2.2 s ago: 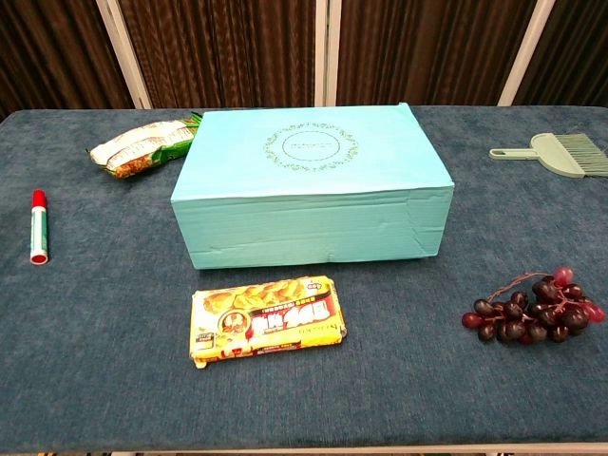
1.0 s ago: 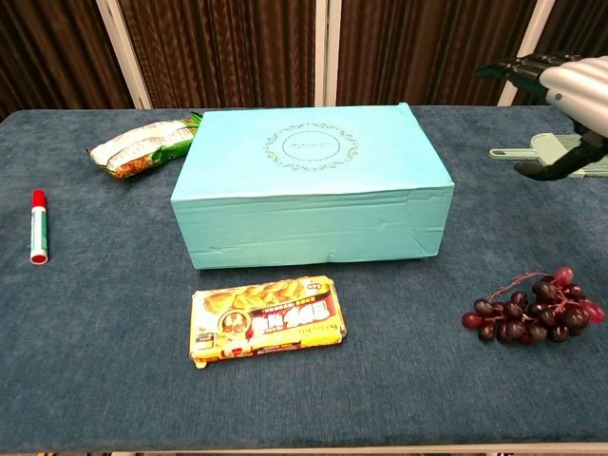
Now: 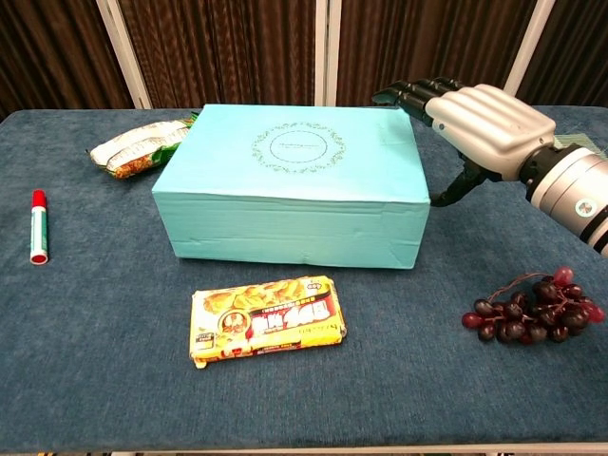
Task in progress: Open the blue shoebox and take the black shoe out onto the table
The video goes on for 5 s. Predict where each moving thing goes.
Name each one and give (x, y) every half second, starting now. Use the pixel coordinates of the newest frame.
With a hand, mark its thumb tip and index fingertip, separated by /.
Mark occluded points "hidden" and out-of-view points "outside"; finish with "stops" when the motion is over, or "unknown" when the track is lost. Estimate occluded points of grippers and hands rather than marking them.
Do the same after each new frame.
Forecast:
blue shoebox: (295, 186) (291, 185) (291, 185) (288, 185) (281, 183) (276, 184) (278, 172) (273, 146) (288, 141) (298, 144) (298, 162)
robot hand: (427, 200)/(373, 99) (431, 202)/(378, 94) (446, 184)/(391, 87) (431, 178)/(373, 100) (407, 177)/(351, 100) (402, 170)/(354, 93) (412, 152)/(379, 85) (409, 119)/(405, 73) (419, 106)/(432, 87) (430, 75)/(440, 81) (466, 47)/(484, 35)

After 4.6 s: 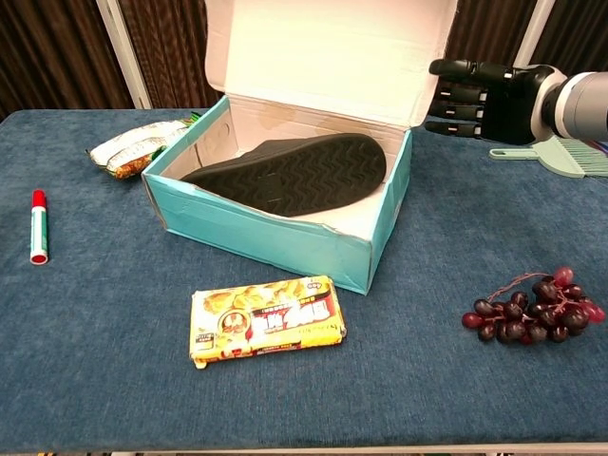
blue shoebox: (299, 145) (298, 167) (297, 172) (297, 172) (297, 171) (293, 172) (291, 174) (288, 173) (282, 165) stops
black slipper shoe: (285, 180) (291, 179) (291, 181) (291, 181) (291, 181) (287, 184) (286, 181) (288, 162) (288, 111) (393, 62) (515, 47)
robot hand: (432, 67)/(441, 78) (475, 42)/(495, 24) (480, 30)/(508, 3) (379, 106)/(364, 27) (314, 177)/(277, 86) (295, 198)/(262, 130) (288, 185)/(266, 139) (284, 161)/(271, 123) (283, 106)/(273, 66) (385, 53)/(384, 25) (512, 34)/(516, 0)

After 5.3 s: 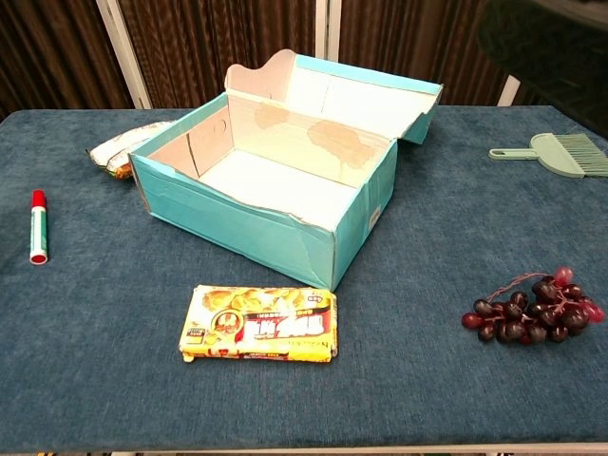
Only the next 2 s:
black slipper shoe: (594, 66) (567, 136) (512, 184) (502, 185) (501, 183)
robot hand: (599, 52)/(603, 0) (566, 133)/(580, 85) (539, 145)/(538, 46) outside outside

